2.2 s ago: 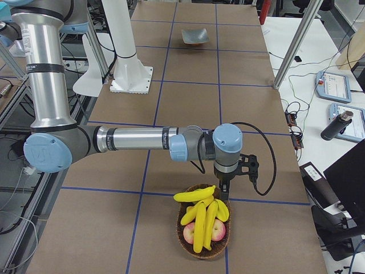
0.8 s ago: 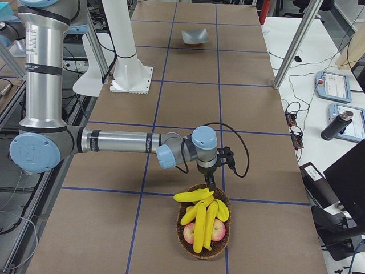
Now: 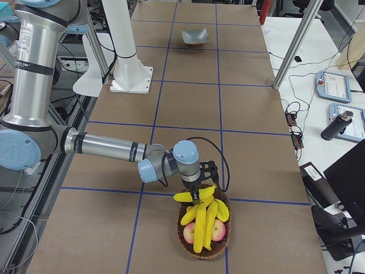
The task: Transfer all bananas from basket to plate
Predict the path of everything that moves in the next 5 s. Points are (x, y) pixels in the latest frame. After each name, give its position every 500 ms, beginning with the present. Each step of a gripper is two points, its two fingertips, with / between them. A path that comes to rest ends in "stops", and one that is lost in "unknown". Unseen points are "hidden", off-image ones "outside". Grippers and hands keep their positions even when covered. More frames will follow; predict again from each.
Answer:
yellow banana: (194, 195) (194, 196) (194, 195) (195, 191) (206, 171) (217, 150) (229, 129) (227, 90) (223, 66) (217, 54) (213, 46)
robot's left gripper: outside outside outside outside outside outside outside outside outside/(220, 1) (220, 15)/(214, 14) (212, 27)/(206, 24)
robot's right gripper: (194, 186)/(197, 202) (193, 190)/(196, 204) (193, 193)/(196, 203) (196, 188)/(198, 197) (201, 174)/(204, 182) (219, 151)/(222, 158) (230, 119)/(232, 126) (228, 83)/(229, 90) (220, 62)/(220, 69) (212, 49)/(212, 55) (210, 43)/(210, 50)

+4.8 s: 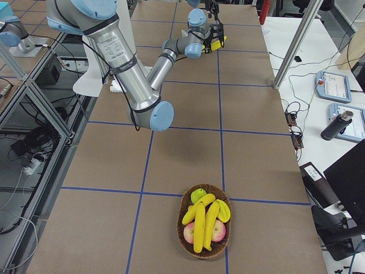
yellow banana: (214, 46) (210, 46) (207, 43) (205, 40) (203, 38) (202, 37) (201, 36) (201, 36) (202, 36) (200, 32) (198, 28)
robot's left gripper: (214, 24)/(208, 21) (210, 29)/(203, 26) (204, 37)/(196, 34) (198, 42)/(190, 39) (195, 43)/(188, 40) (194, 44)/(189, 41) (193, 44)/(190, 42) (194, 44)/(190, 42) (194, 44)/(191, 43) (193, 43)/(190, 42) (190, 35)/(187, 34)
robot's right gripper: (210, 44)/(210, 51) (209, 45)/(209, 51) (206, 42)/(206, 48) (204, 38)/(204, 44) (202, 36)/(202, 43) (201, 35)/(201, 41) (200, 35)/(201, 41) (200, 30)/(201, 43) (203, 32)/(204, 46) (215, 46)/(217, 60) (225, 67)/(228, 79)

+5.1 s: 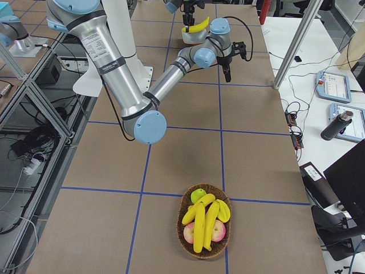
yellow banana: (197, 27) (195, 27) (193, 27) (193, 29) (194, 33) (195, 37) stops
robot's left gripper: (190, 34)/(187, 33) (189, 32)/(187, 31) (185, 32)/(184, 32) (190, 36)/(189, 37) (191, 39)/(190, 40) (191, 40)/(190, 42) (192, 36)/(190, 39) (195, 28)/(192, 30) stops
robot's right gripper: (226, 70)/(229, 83) (229, 86)/(233, 99) (228, 102)/(235, 116) (227, 106)/(234, 120) (227, 107)/(234, 122) (227, 109)/(234, 123) (226, 112)/(233, 127) (220, 132)/(229, 146) (214, 168)/(227, 184) (199, 190)/(214, 205) (188, 208)/(206, 222)

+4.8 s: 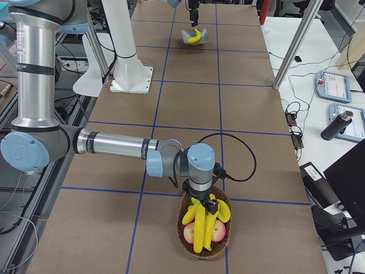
yellow banana: (200, 227) (200, 227) (200, 228) (200, 229) (199, 227) (199, 226) (206, 222) (210, 218) (212, 204) (216, 166) (219, 127)
robot's right gripper: (189, 201)/(206, 215) (191, 216)/(208, 229) (197, 213)/(212, 223) (198, 210)/(212, 218) (196, 212)/(207, 220) (199, 210)/(208, 215) (209, 204)/(218, 209) (215, 199)/(224, 206) (216, 193)/(225, 199) (226, 165)/(233, 172) (234, 125)/(238, 132)

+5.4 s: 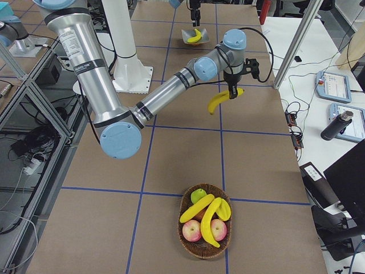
yellow banana: (222, 98) (217, 81) (211, 65) (206, 49) (200, 41) (198, 37) (196, 34) (195, 32) stops
robot's left gripper: (198, 27)/(194, 28) (202, 29)/(198, 29) (205, 32)/(201, 30) (203, 32)/(198, 29) (198, 36)/(192, 32) (194, 37)/(188, 33) (193, 38)/(187, 33) (190, 38)/(187, 36) stops
robot's right gripper: (231, 92)/(232, 99) (225, 69)/(224, 76) (218, 52)/(216, 58) (211, 44)/(209, 50) (207, 38)/(205, 45) (204, 34)/(202, 41) (200, 32)/(199, 38) (200, 29)/(198, 36) (199, 26)/(198, 37) (202, 26)/(200, 40) (214, 40)/(212, 55)

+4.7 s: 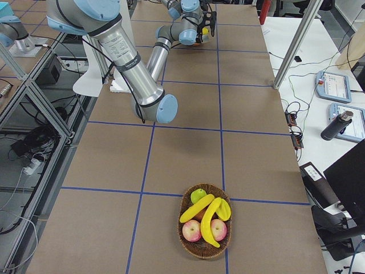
robot's left gripper: (190, 40)/(187, 37) (189, 37)/(187, 36) (192, 32)/(191, 32) (196, 31)/(196, 31) (196, 32)/(195, 32) (195, 33)/(195, 34) (196, 33)/(195, 34) (197, 30)/(196, 32) (201, 22)/(199, 23) stops
robot's right gripper: (206, 29)/(204, 44) (219, 49)/(217, 63) (226, 75)/(227, 89) (225, 99)/(229, 112) (223, 120)/(230, 135) (223, 123)/(230, 138) (223, 124)/(230, 138) (223, 126)/(229, 140) (222, 143)/(230, 158) (216, 169)/(228, 185) (210, 188)/(224, 203)

